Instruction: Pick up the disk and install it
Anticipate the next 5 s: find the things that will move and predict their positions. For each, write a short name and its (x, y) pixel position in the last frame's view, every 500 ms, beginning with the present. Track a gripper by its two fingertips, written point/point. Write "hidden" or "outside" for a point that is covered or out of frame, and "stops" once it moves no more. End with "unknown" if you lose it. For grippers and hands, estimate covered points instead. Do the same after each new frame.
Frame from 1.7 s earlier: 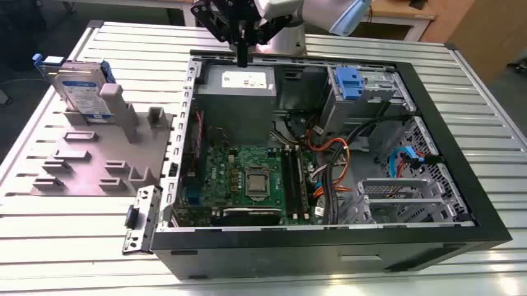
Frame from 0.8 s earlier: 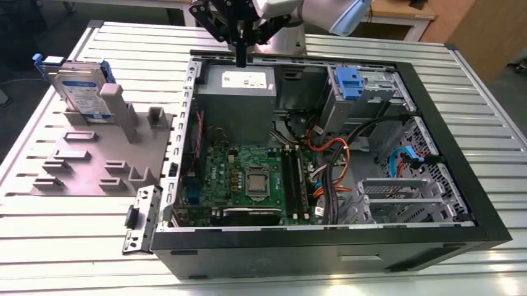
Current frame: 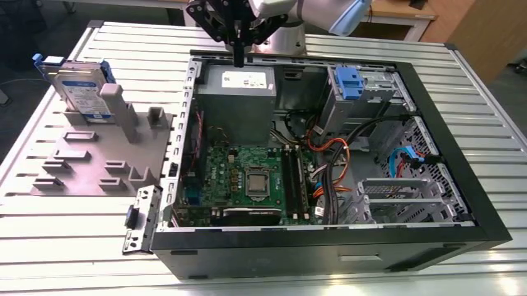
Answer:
gripper: (239, 64)/(239, 64) (237, 64)/(237, 64) (236, 64)/(236, 64) (235, 64)/(235, 64) (233, 64)/(233, 64) (233, 64)/(233, 64) (231, 64)/(231, 64) (229, 63)/(228, 63) stops

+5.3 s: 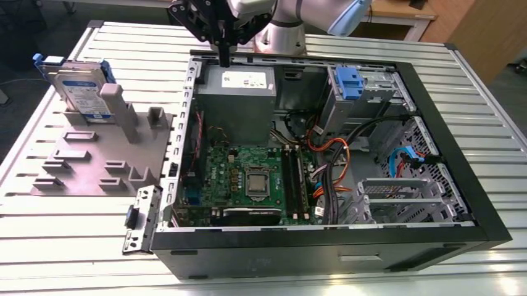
gripper: (226, 64)/(225, 64) (225, 64)/(225, 64) (225, 64)/(225, 64) (224, 64)/(224, 64) (224, 64)/(224, 64) (224, 64)/(223, 64) (213, 66)/(213, 66) (212, 66)/(212, 66) stops

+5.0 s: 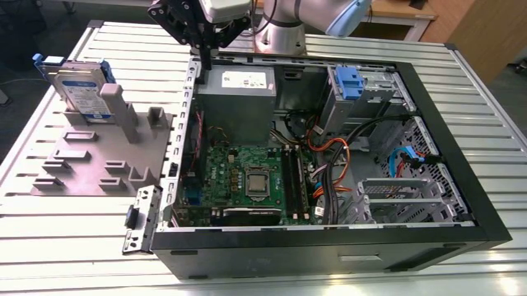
gripper: (208, 66)/(208, 66) (208, 66)/(208, 66) (207, 66)/(207, 66) (203, 66)/(202, 66) (202, 66)/(202, 66) (201, 66)/(200, 66) (195, 66)/(194, 66) (190, 66)/(190, 66) (186, 65)/(185, 65) (183, 65)/(182, 65) (178, 65)/(178, 65)

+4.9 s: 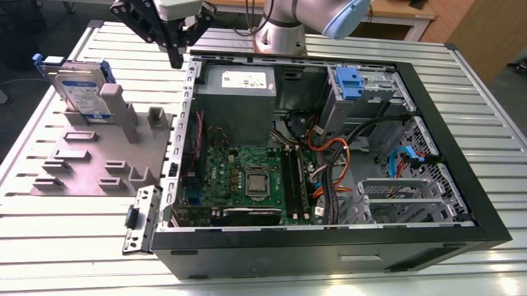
gripper: (178, 65)/(178, 65) (178, 65)/(178, 65) (177, 65)/(177, 65) (177, 65)/(176, 65) (175, 65)/(175, 65) (168, 64)/(168, 64) (167, 64)/(167, 64) (166, 64)/(165, 64) stops

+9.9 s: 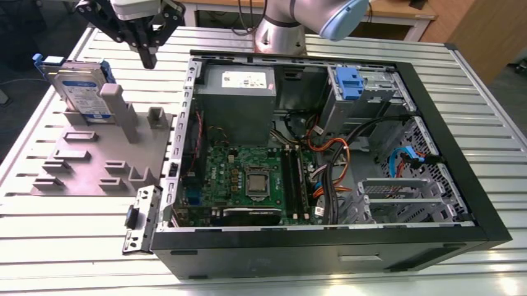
gripper: (152, 65)/(151, 65) (152, 65)/(151, 65) (150, 64)/(150, 64) (148, 63)/(148, 63) (146, 62)/(145, 62) (146, 62)/(145, 62) (145, 62)/(145, 62) (142, 62)/(142, 62) stops

